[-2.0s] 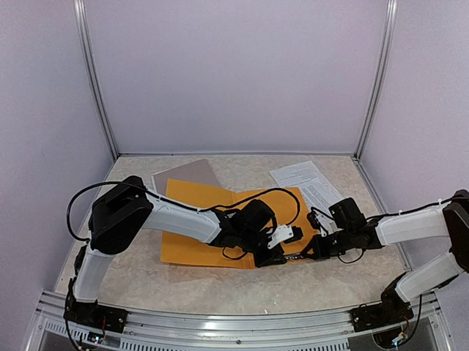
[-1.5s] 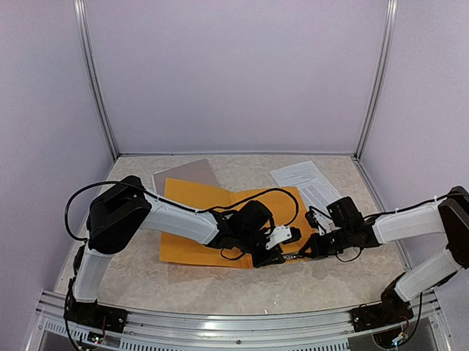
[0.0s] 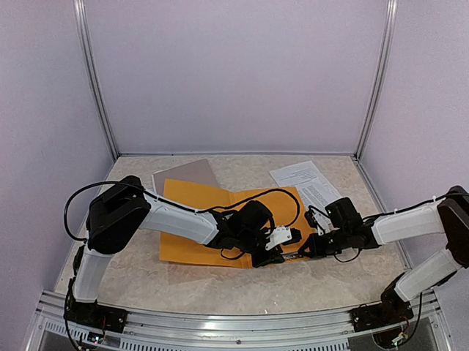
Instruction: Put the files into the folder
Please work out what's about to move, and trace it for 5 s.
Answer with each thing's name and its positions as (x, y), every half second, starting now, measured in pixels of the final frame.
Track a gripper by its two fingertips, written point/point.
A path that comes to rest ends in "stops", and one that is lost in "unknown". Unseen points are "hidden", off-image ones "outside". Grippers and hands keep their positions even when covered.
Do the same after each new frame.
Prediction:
robot's left gripper: (281, 256)/(282, 263) (281, 256)/(282, 263) (282, 255)/(284, 266) (277, 251)/(282, 268) (272, 249)/(279, 268) (263, 245)/(272, 265) (251, 243)/(261, 263) (247, 237)/(260, 261) (246, 227)/(264, 251) (245, 212)/(268, 233) (241, 207)/(264, 226)
robot's right gripper: (300, 252)/(300, 252) (301, 250)/(301, 250) (302, 249)/(302, 249) (299, 244)/(311, 243) (294, 252)/(308, 250) (283, 258)/(296, 255) (265, 266)/(279, 260) (263, 261)/(279, 254) (300, 191)/(321, 190) (318, 184)/(337, 182) (320, 198)/(337, 194)

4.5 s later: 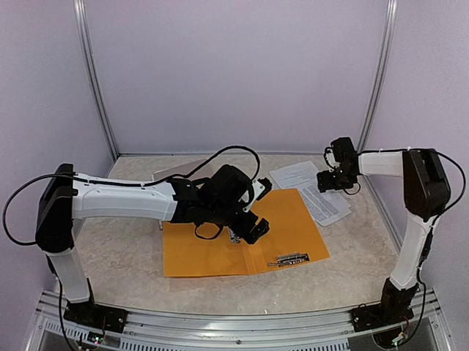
small printed sheet: (321, 203) (321, 203) (321, 203) (321, 204) (320, 206) (320, 206) (320, 206) (321, 209) (322, 213) stops
large printed sheet: (308, 191) (308, 191) (308, 191) (308, 192) (308, 194) (309, 195) (309, 195) (308, 197) (308, 201) stops
robot's left gripper: (244, 210)/(267, 230) (241, 207)/(264, 226) (244, 206)/(266, 225) (244, 203)/(266, 222) (241, 199)/(263, 218) (240, 198)/(262, 217) (238, 197)/(260, 215) (237, 197)/(260, 215) (241, 202)/(263, 219) (250, 213)/(269, 229) (235, 222)/(253, 238)
robot's right gripper: (319, 187)/(338, 184) (320, 198)/(337, 194) (322, 198)/(334, 196) (332, 199)/(333, 199) (327, 184)/(340, 183) (315, 177)/(326, 175) (312, 182)/(321, 181) (314, 184)/(318, 183) (330, 188)/(330, 188) (331, 184)/(333, 184) (324, 195)/(326, 195)

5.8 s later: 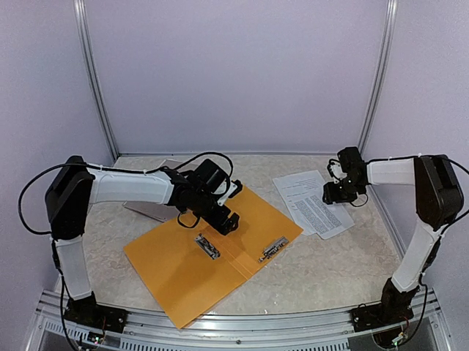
small printed sheet: (322, 214) (322, 214) (312, 212) (299, 208) (300, 206) (298, 206) (296, 205) (295, 204) (297, 201) (300, 190) (293, 183)
large printed sheet: (308, 201) (308, 201) (301, 200) (286, 200) stops
robot's left gripper: (215, 211)/(236, 227) (253, 189)/(276, 192) (255, 205)/(277, 202) (256, 204)/(272, 196) (266, 187)/(281, 180) (263, 202)/(278, 195) (266, 204)/(280, 198) (268, 205)/(280, 199) (267, 204)/(279, 199) (253, 198)/(266, 191) (243, 178)/(258, 172)
robot's right gripper: (324, 199)/(337, 199) (326, 209)/(339, 209) (319, 207)/(330, 208) (300, 197)/(311, 197) (307, 193)/(324, 193) (318, 218)/(337, 221) (311, 210)/(325, 215) (308, 208)/(317, 213) (313, 212)/(316, 213) (322, 199)/(322, 199) (316, 186)/(317, 186)

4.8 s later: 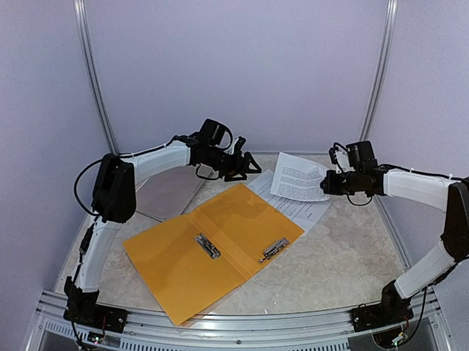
small printed sheet: (300, 178) (280, 196) (263, 222) (255, 230) (252, 231) (254, 232) stops
robot's left gripper: (247, 178)/(261, 172) (227, 188)/(244, 184) (207, 175)/(226, 173) (206, 177)/(225, 174) (208, 182)/(227, 179) (209, 184)/(228, 181) (209, 185)/(228, 181) (211, 187)/(230, 184) (218, 206)/(233, 205) (214, 220)/(226, 218) (219, 224)/(224, 222)
robot's right gripper: (321, 185)/(321, 185) (297, 198)/(297, 197) (282, 211)/(283, 210) (275, 219)/(275, 218) (271, 216)/(271, 216) (273, 220)/(273, 220) (274, 224)/(276, 222) (275, 220)/(277, 218) (277, 218)/(279, 216) (279, 217)/(281, 215) (280, 221)/(282, 219)

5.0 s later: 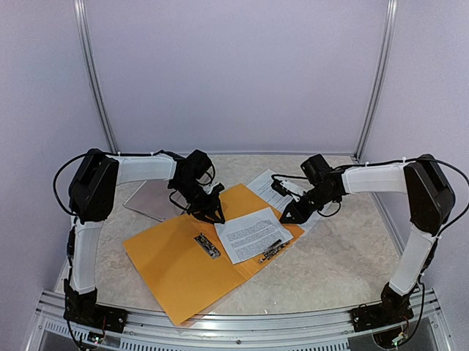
robot's left gripper: (219, 224)/(224, 223) (222, 229)/(222, 229) (224, 227)/(224, 227) (226, 231)/(226, 231) (224, 231)/(225, 231) (219, 233)/(227, 231) (206, 225)/(227, 222) (199, 210)/(224, 207) (192, 210)/(219, 206) (241, 213)/(262, 207) (255, 234)/(275, 227)
robot's right gripper: (280, 221)/(282, 219) (281, 221)/(283, 219) (281, 221)/(283, 219) (281, 221)/(283, 219) (281, 221)/(283, 219) (281, 221)/(283, 219) (277, 221)/(280, 218) (263, 239)/(268, 231) (260, 255)/(263, 246) (275, 260)/(279, 252) (275, 260)/(279, 253)

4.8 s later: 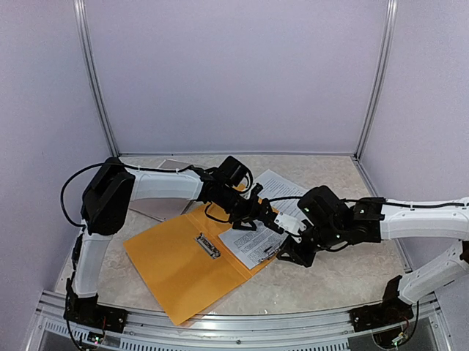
robot's right gripper: (277, 257)/(281, 249) (270, 262)/(274, 254) (256, 265)/(259, 255) (256, 272)/(258, 261) (256, 270)/(258, 260) (257, 268)/(259, 257) (259, 267)/(260, 260) (260, 263)/(260, 259) (263, 256)/(264, 252) (272, 249)/(273, 245) (281, 247)/(285, 238)

